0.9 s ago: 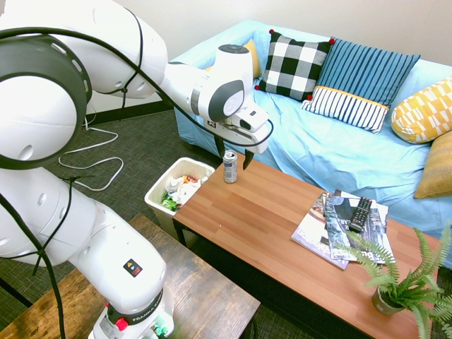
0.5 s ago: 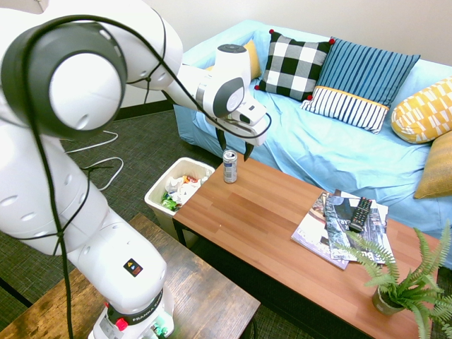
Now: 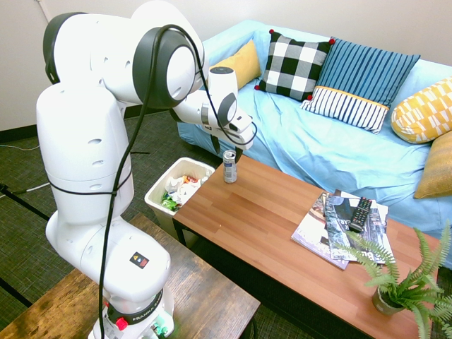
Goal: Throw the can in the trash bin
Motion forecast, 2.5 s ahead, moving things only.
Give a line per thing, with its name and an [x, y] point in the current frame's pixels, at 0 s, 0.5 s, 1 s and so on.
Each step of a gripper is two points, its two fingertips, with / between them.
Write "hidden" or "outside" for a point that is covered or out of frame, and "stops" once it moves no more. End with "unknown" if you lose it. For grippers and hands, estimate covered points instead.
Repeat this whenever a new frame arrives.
silver drink can: [230, 167] [230, 167] [230, 167] [232, 167] [212, 163] [182, 159]
gripper: [237, 160]/[220, 151] [234, 163]/[218, 154] [238, 169]/[223, 160] [238, 169]/[224, 160] [223, 159]/[214, 155] [180, 159]/[171, 157]

